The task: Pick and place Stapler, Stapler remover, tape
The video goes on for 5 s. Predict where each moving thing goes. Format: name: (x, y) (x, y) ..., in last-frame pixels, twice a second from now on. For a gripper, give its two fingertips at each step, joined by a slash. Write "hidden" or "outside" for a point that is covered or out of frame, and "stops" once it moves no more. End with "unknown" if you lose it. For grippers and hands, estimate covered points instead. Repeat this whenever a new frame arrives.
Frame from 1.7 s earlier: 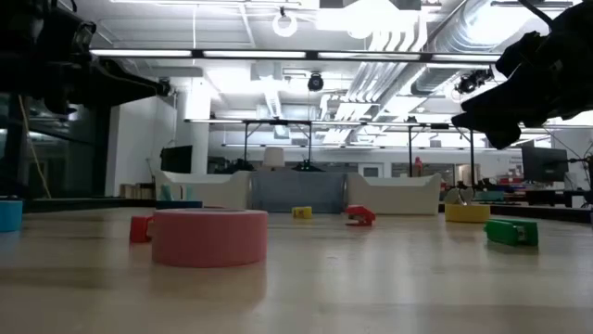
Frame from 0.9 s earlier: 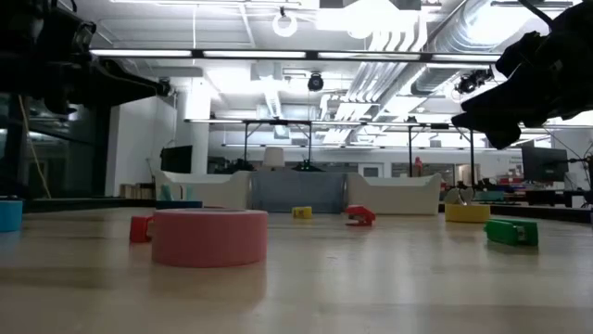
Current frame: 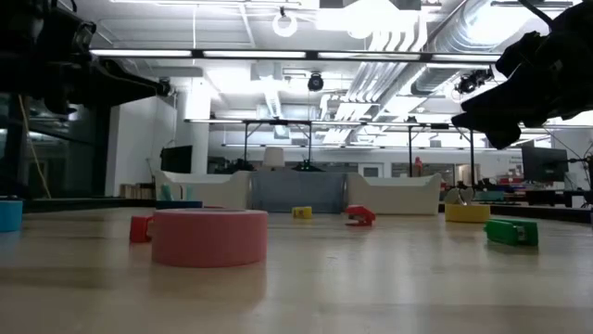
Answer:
robot's right gripper: (460, 110)/(452, 121) (460, 110)/(452, 121) (445, 106)/(444, 117) (445, 111)/(450, 122) (447, 121)/(453, 129) (433, 106)/(441, 110) (444, 156)/(454, 158) (451, 172)/(461, 173) (450, 179)/(469, 183) (457, 167)/(474, 170) (437, 173)/(453, 173)

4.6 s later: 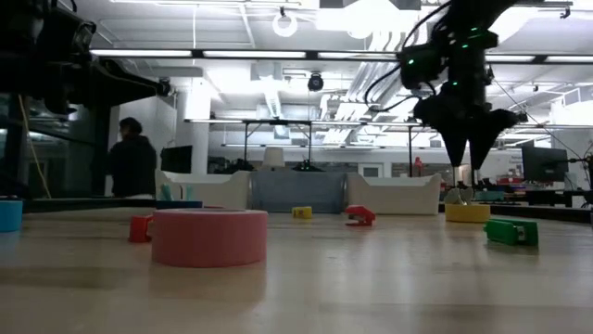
gray staple remover: (460, 197) (460, 197) (460, 197) (460, 197) (460, 197) (464, 197) (466, 197) (465, 197) (462, 192) (450, 169) (397, 142)
robot's right gripper: (458, 169)/(475, 170) (441, 179)/(458, 178) (455, 191)/(472, 188) (453, 192)/(469, 189) (452, 192)/(469, 188) (465, 204)/(483, 199) (458, 205)/(475, 201) (458, 205)/(473, 202) (464, 203)/(471, 202) (453, 172)/(460, 172) (392, 141)/(397, 142)

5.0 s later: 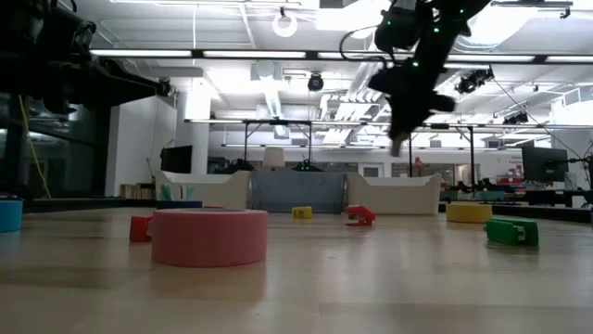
gray staple remover: (397, 142) (377, 154) (375, 172) (379, 184) hidden hidden hidden hidden hidden hidden hidden
robot's right gripper: (392, 141)/(397, 142) (368, 158)/(371, 157) (372, 176)/(372, 175) (377, 192)/(378, 191) (381, 191)/(387, 190) (385, 175)/(395, 175) (432, 148)/(443, 150) (470, 139)/(485, 142) (530, 143)/(565, 141) (585, 153)/outside (591, 157)/outside

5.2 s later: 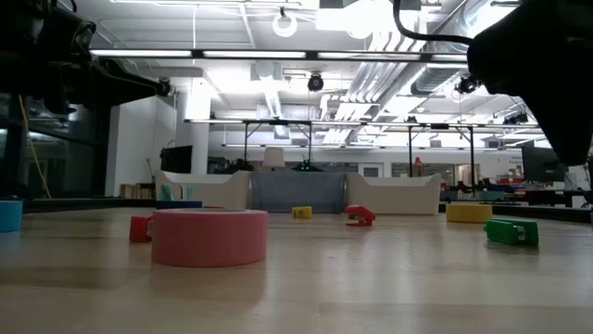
robot's right gripper: (580, 167)/outside outside outside outside outside outside outside outside outside outside outside

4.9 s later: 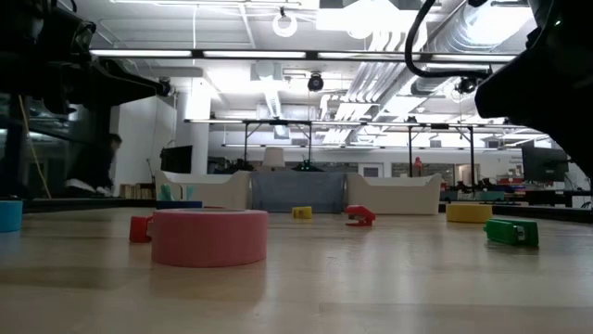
black staple remover: hidden hidden hidden hidden hidden hidden (430, 135) (407, 136) (394, 151) (403, 174) (407, 182)
robot's right gripper: outside outside outside outside outside outside (463, 130)/(472, 131) (401, 131)/(407, 130) (395, 144)/(397, 143) (407, 181)/(410, 180) (402, 183)/(409, 183)

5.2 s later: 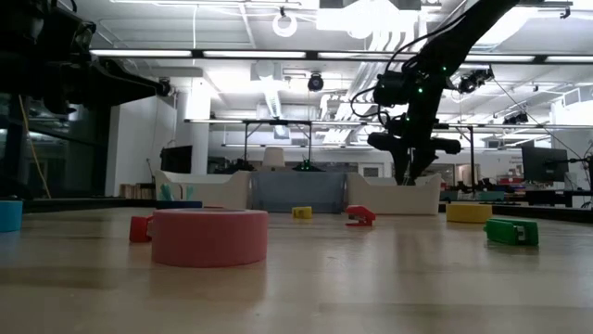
yellow tape roll: (469, 213) (469, 213) (469, 213) (469, 213) (469, 213) (469, 213) (469, 213) (469, 213) (464, 213) (442, 209) (404, 189)
robot's right gripper: (401, 183)/(409, 184) (396, 183)/(412, 184) (393, 176)/(413, 177) (418, 158)/(440, 159) (426, 160)/(449, 161) (446, 185)/(468, 180) (443, 196)/(466, 191) (452, 214)/(474, 209) (448, 226)/(464, 224) (428, 212)/(432, 211) (390, 183)/(391, 183)

